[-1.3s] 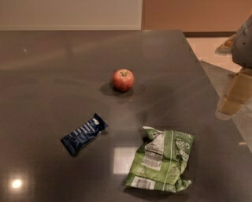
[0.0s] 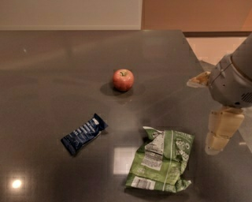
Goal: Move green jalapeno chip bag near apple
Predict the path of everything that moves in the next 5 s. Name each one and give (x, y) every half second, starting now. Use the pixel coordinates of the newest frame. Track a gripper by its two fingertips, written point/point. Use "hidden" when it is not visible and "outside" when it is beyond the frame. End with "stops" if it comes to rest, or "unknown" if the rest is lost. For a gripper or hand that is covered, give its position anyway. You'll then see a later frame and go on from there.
green jalapeno chip bag: (162, 161) (162, 161) (161, 160) (160, 160) (160, 156) (161, 150) (162, 138) (161, 116) (155, 98) (149, 94) (146, 93)
robot gripper: (188, 84)/(211, 153) (176, 98)/(204, 164) (168, 110)/(197, 171) (162, 121)/(190, 177) (162, 130)/(184, 169) (165, 137)/(178, 154) (168, 129)/(176, 139) (167, 107)/(175, 116) (161, 90)/(169, 99) (153, 86)/(161, 94) (150, 85)/(157, 92)

